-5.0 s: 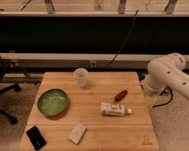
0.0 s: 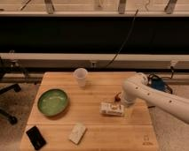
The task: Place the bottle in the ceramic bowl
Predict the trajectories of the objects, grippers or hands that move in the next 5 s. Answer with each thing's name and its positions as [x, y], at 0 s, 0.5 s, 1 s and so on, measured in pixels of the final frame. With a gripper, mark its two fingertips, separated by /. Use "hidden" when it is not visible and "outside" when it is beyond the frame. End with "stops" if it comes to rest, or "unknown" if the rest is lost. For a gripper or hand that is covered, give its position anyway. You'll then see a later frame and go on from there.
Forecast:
robot's right gripper: [125, 117]/[118, 99] [125, 118]/[118, 100] [124, 118]/[118, 100] [123, 116]/[118, 102] [122, 114]/[119, 105] [122, 111]/[120, 106] [122, 111]/[120, 106] [123, 111]/[121, 106] stops

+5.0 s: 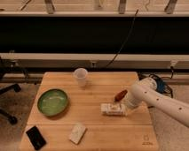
white labeled bottle: [115, 110] [109, 108] [102, 107] [96, 105] [90, 104] [84, 102] [78, 101] [71, 99] [65, 98] [59, 96] [53, 95]
robot's right gripper: [124, 112]/[122, 106] [123, 111]/[121, 106] [119, 110]/[117, 104] [114, 107]/[111, 102] [109, 103]/[106, 98] [96, 98]/[93, 93] [88, 94]/[84, 89] [79, 92]/[76, 87] [74, 91]/[70, 87] [69, 92]/[65, 88] [64, 92]/[60, 88]

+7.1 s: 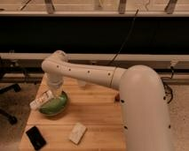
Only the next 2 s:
white labeled bottle: [43, 99] [43, 99] [44, 97] [48, 98] [53, 100]
robot's right gripper: [54, 96]/[50, 92] [54, 96]/[50, 92] [59, 98]/[47, 87] [62, 99]/[48, 85] [62, 98]/[48, 85]

